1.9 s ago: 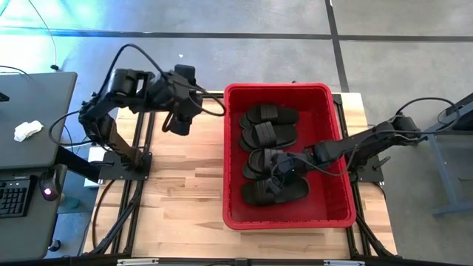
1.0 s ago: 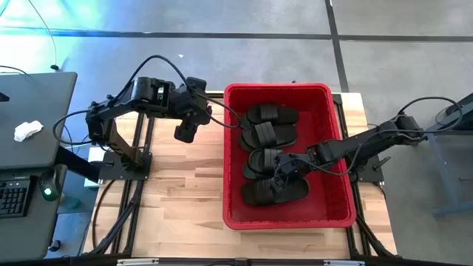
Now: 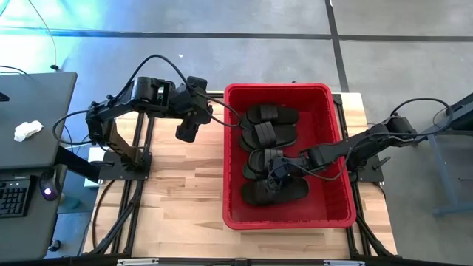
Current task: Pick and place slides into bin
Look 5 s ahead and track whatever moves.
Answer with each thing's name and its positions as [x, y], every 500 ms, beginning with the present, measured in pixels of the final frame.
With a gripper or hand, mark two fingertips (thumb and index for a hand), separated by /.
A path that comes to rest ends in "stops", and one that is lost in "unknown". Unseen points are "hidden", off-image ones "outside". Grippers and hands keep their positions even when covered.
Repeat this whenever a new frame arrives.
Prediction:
robot's left gripper: [209, 103]/[205, 120] [209, 103]/[205, 120] [209, 103]/[205, 120] [209, 103]/[205, 120] [209, 103]/[205, 120] [209, 103]/[205, 120] [208, 103]/[205, 120] [209, 104]/[206, 121] [232, 97]/[230, 109] [227, 50]/[227, 52] [205, 18]/[205, 18]
robot's right gripper: [266, 189]/[267, 188] [267, 183]/[268, 183] [272, 188]/[272, 188] [273, 188]/[273, 188] [271, 188]/[274, 187] [274, 188]/[280, 186] [286, 186]/[291, 184] [299, 187]/[301, 185] [306, 157]/[305, 157] [335, 93]/[335, 93] [374, 15]/[374, 15]

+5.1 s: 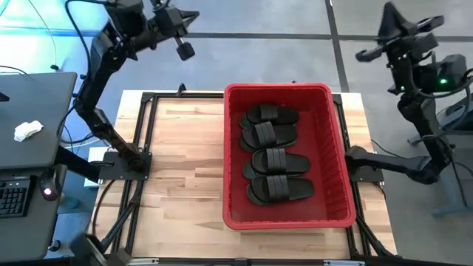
robot's left gripper: [201, 14]/[201, 14] outside outside [175, 12]/[175, 12] [173, 36]/[173, 36] [178, 48]/[178, 48] [180, 56]/[180, 56] [181, 67]/[181, 67] [169, 75]/[169, 75] [160, 89]/[160, 89] [159, 98]/[159, 98]
robot's right gripper: [385, 4]/[385, 4] [442, 20]/[442, 20] [453, 61]/[453, 61] [421, 81]/[421, 81] [359, 86]/[359, 86] [343, 90]/[343, 90] [338, 94]/[338, 94] [336, 95]/[336, 95] stops

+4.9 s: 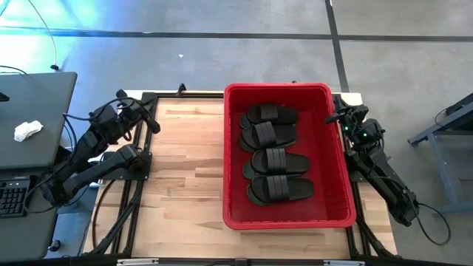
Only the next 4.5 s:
human hand: outside outside outside outside outside outside outside outside [0, 242]/[8, 227] [1, 228]/[18, 210]
robot's left gripper: [159, 97]/[159, 97] [157, 101]/[157, 101] [156, 102]/[156, 102] [167, 105]/[167, 105] [172, 112]/[172, 112] stops

